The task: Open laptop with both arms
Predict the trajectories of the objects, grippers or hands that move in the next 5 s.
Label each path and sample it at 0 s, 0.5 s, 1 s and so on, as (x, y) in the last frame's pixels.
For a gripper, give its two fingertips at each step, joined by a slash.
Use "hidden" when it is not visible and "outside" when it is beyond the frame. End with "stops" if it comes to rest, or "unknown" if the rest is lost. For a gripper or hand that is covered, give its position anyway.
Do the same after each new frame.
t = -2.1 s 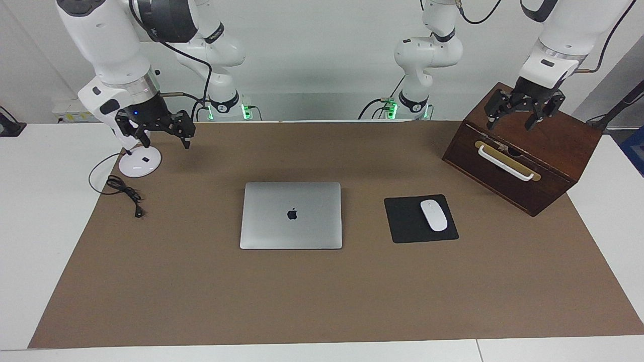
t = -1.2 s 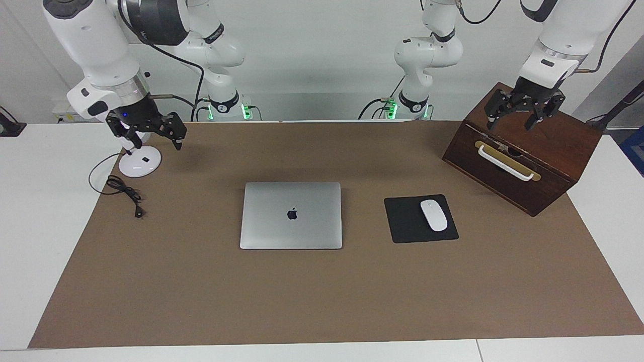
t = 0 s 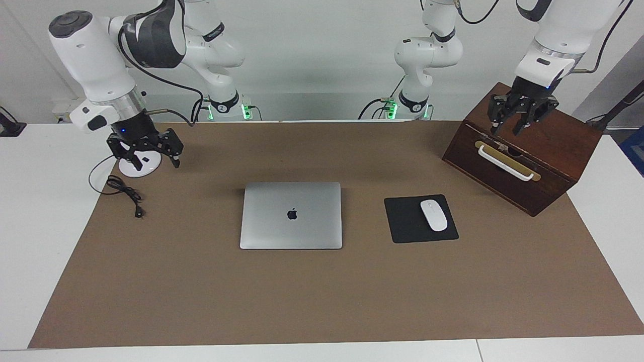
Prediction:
robot's left gripper: (494, 132)/(517, 132) (508, 138)/(508, 138) (482, 157)/(482, 157) (455, 168)/(455, 168) (429, 178)/(430, 178) (396, 186)/(396, 186) (376, 189)/(377, 189) (360, 182)/(360, 182) (351, 176)/(351, 176) (349, 182)/(349, 182) (341, 185)/(342, 186)
robot's right gripper: (141, 168)/(176, 165) (163, 178)/(192, 175) (180, 178)/(205, 174) (197, 171)/(217, 167) (227, 170)/(243, 167) (252, 171)/(266, 171) (261, 170)/(274, 173) (268, 166)/(281, 171) (265, 172)/(278, 178) stops

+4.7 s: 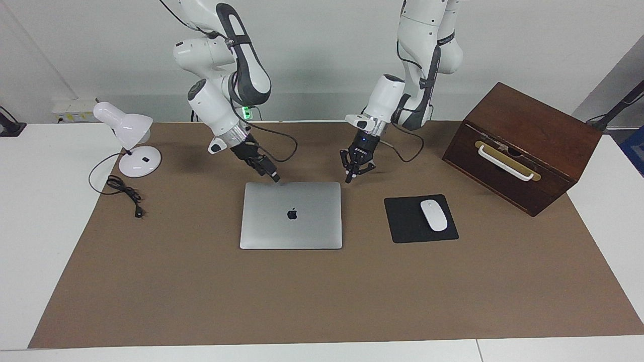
robot's left gripper: (347, 183)/(347, 183) (338, 187)/(339, 187) (337, 190)/(337, 191) (337, 194)/(337, 194) stops
robot's right gripper: (264, 175)/(277, 180) (263, 177)/(277, 183) (262, 180)/(276, 184) (263, 181)/(277, 186) (263, 181)/(277, 186) (263, 181)/(277, 186) (266, 183)/(279, 187) (272, 190)/(284, 190) (273, 195)/(285, 194) (276, 203)/(289, 202) (278, 213)/(290, 212)

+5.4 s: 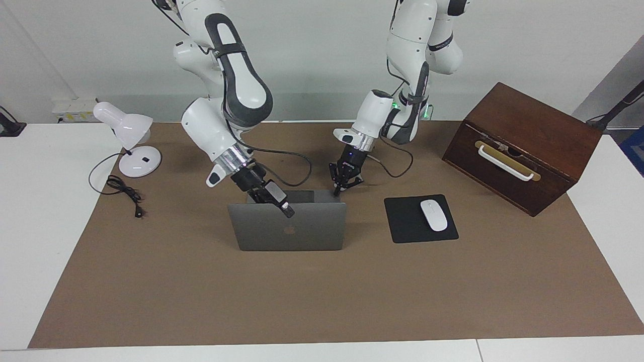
robot's left gripper: (336, 196)/(336, 196) (336, 196)/(336, 196) (336, 196)/(336, 196) (336, 196)/(336, 196) (336, 196)/(336, 196) (338, 199)/(339, 199) (353, 201)/(353, 201) (387, 193)/(392, 195) (430, 168)/(456, 173) (473, 150)/(506, 151) (491, 147)/(524, 145)
robot's right gripper: (278, 216)/(291, 216) (282, 220)/(294, 217) (284, 229)/(297, 225) (290, 230)/(303, 226) (315, 179)/(325, 163) (248, 173)/(269, 147) (153, 169)/(190, 162) (125, 161)/(166, 157) (141, 158)/(179, 155) (144, 153)/(182, 150) (145, 153)/(183, 150)

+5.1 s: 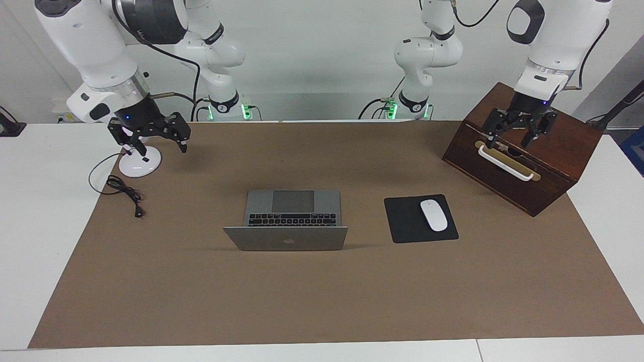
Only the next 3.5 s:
robot's left gripper: (491, 146)/(524, 145) (489, 127)/(522, 126) (482, 126)/(515, 126) stops
robot's right gripper: (145, 153)/(183, 150) (134, 151)/(173, 150) (136, 152)/(175, 151) (136, 152)/(175, 151) (127, 142)/(168, 141) (127, 148)/(168, 147) (118, 144)/(159, 144) (123, 142)/(162, 142)

